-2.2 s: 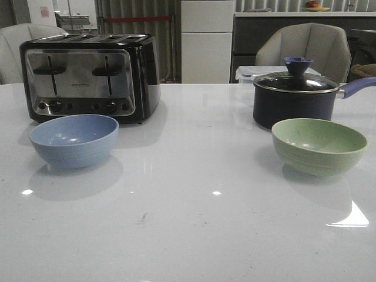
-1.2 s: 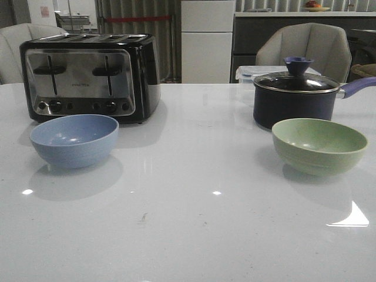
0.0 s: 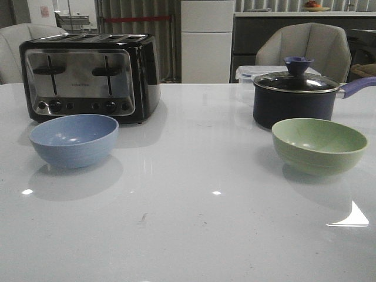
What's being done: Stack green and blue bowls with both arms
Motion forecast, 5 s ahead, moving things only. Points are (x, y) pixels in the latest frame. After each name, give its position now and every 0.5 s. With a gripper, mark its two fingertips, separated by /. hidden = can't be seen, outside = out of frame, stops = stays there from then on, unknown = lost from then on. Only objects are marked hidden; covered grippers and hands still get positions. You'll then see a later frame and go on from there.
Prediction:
green bowl: (320, 146) (320, 146) (320, 146) (320, 146) (317, 145) (291, 128) (228, 122) (178, 173) (180, 183) stops
robot's right gripper: outside outside outside (345, 137)/outside (340, 149)/(360, 150) (339, 128)/(352, 129) (237, 116)/(249, 115) (208, 169)/(219, 166) (203, 169)/(231, 160) (221, 48)/(256, 42) outside

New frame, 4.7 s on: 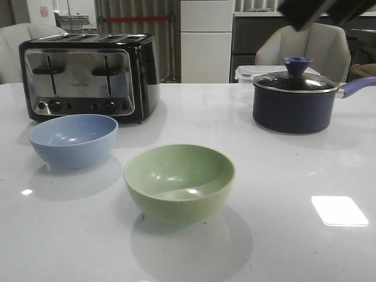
blue bowl: (74, 140) (74, 140) (74, 140) (74, 140) (75, 136) (86, 96) (147, 82) (178, 120) (180, 154) (178, 164) (178, 164)
robot's left gripper: outside outside (7, 116)/(39, 116) (34, 149)/(60, 149) (45, 141)/(53, 141) (45, 101)/(53, 101) (114, 63)/(121, 63) (145, 105)/(152, 106) (151, 147)/(158, 149) (138, 128)/(159, 134) (57, 3)/(82, 2)
robot's right gripper: (288, 26)/(324, 20) outside stops

